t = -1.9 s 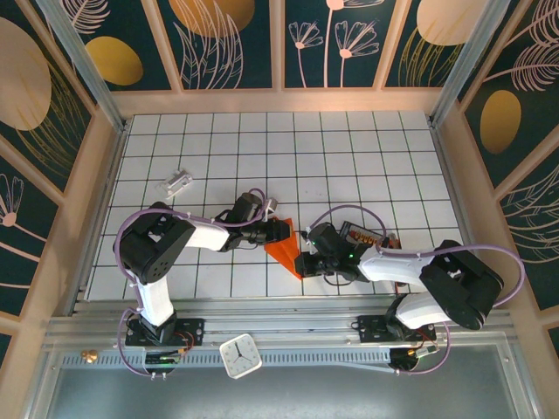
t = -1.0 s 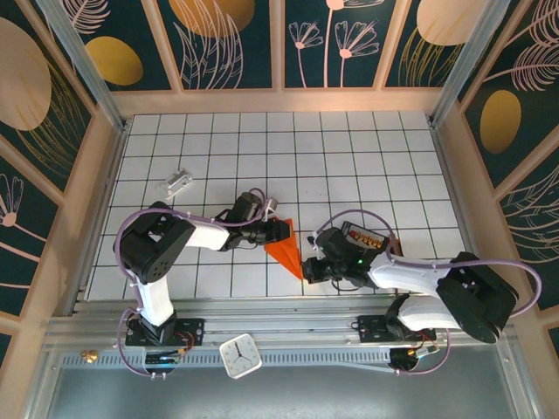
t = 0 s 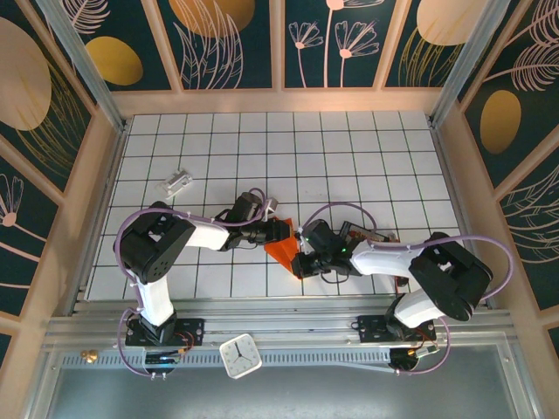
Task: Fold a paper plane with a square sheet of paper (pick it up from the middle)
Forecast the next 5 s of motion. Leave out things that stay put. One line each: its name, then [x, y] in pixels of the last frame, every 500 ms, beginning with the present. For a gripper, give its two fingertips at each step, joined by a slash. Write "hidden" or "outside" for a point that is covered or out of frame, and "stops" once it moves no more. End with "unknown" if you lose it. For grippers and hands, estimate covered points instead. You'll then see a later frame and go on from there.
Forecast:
robot's right gripper: [294, 269]/[294, 269] [295, 270]/[295, 270] [297, 275]/[297, 275] [301, 284]/[302, 284] [294, 261]/[295, 261] [286, 260]/[287, 260] [291, 266]/[292, 266] [296, 276]/[296, 276] [299, 267]/[299, 267] [291, 262]/[292, 262] [299, 279]/[299, 279]

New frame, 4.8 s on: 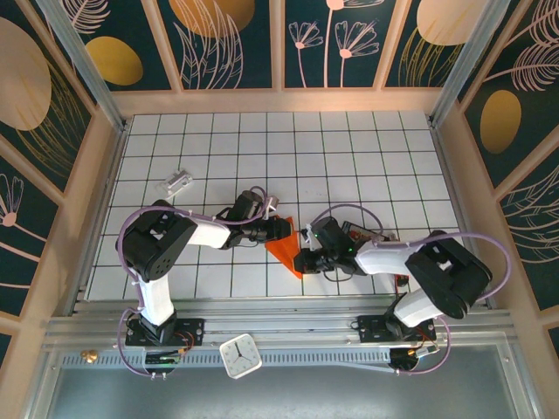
robot's left gripper: [286, 233]/[291, 231] [286, 233]/[291, 231] [286, 233]/[291, 231] [285, 232]/[292, 230] [286, 235]/[288, 234] [294, 255]/[294, 254] [293, 257]/[293, 257] [290, 253]/[291, 253] [284, 239]/[284, 239] [280, 228]/[281, 227] [275, 212]/[275, 212]

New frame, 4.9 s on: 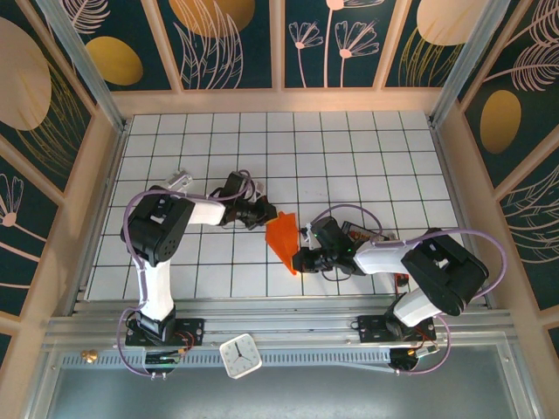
orange folded paper: [283, 238] [281, 239] [281, 239] [281, 239] [305, 221] [308, 226] [283, 240] [270, 242] [267, 243] [268, 238] [306, 206]
robot's left gripper: [276, 216]/[276, 216] [258, 202]/[262, 200] [254, 209]/[260, 204] [253, 211]/[259, 206] [251, 204]/[257, 199] [231, 199]/[239, 193] [223, 201]/[233, 194] [225, 210]/[233, 203] [234, 215]/[242, 209] [234, 216]/[243, 210] [235, 208]/[244, 202]
robot's right gripper: [294, 267]/[294, 267] [297, 264]/[298, 264] [292, 237]/[300, 238] [291, 237]/[291, 238] [320, 192]/[321, 192] [309, 228]/[309, 227] [268, 243]/[274, 241] [271, 239]/[281, 238] [277, 235]/[286, 236] [271, 244]/[274, 244] [307, 197]/[307, 197]

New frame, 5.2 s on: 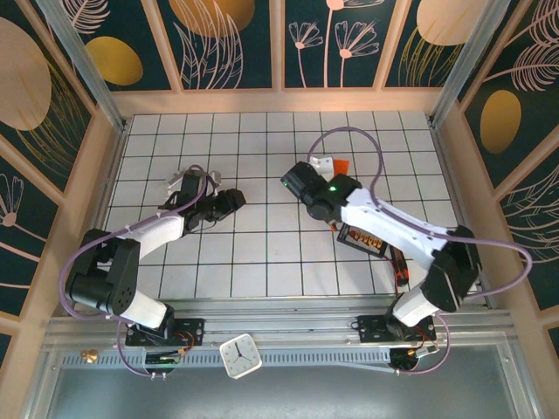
orange folded paper: [332, 186] [313, 213] [291, 228] [279, 232] [277, 232] [287, 232] [291, 230] [293, 230] [293, 229] [290, 230] [290, 233]
robot's left gripper: [235, 206]/[244, 200] [219, 202]/[229, 196] [216, 201]/[226, 194] [220, 202]/[229, 195] [261, 230]/[268, 226] [276, 228]/[277, 228] [281, 228]/[286, 227] [276, 234]/[283, 233] [288, 239]/[288, 239] [281, 242]/[281, 242] [282, 246]/[283, 246]
robot's right gripper: [328, 191]/[328, 191] [312, 223]/[313, 223] [282, 236]/[284, 235] [253, 230]/[264, 226] [296, 229]/[306, 230] [300, 228]/[310, 229] [311, 227]/[320, 229] [315, 228]/[323, 230] [318, 226]/[327, 228] [310, 229]/[319, 232] [303, 230]/[313, 233]

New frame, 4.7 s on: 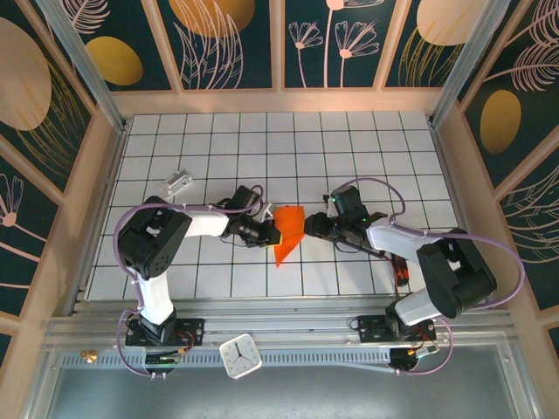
robot's left gripper: [280, 243]/[281, 243] [283, 246]/[283, 246] [283, 246]/[283, 246] [280, 243]/[287, 245] [278, 248]/[290, 256] [280, 248]/[289, 256] [284, 247]/[288, 250] stops
robot's right gripper: [305, 229]/[315, 231] [303, 233]/[312, 237] [301, 236]/[305, 237] [300, 235]/[300, 235] [300, 236]/[300, 237] [299, 235]/[299, 235] [300, 236]/[300, 237] [299, 236]/[299, 237] [298, 236]/[299, 236] [297, 236]/[297, 236] [306, 231]/[310, 237]

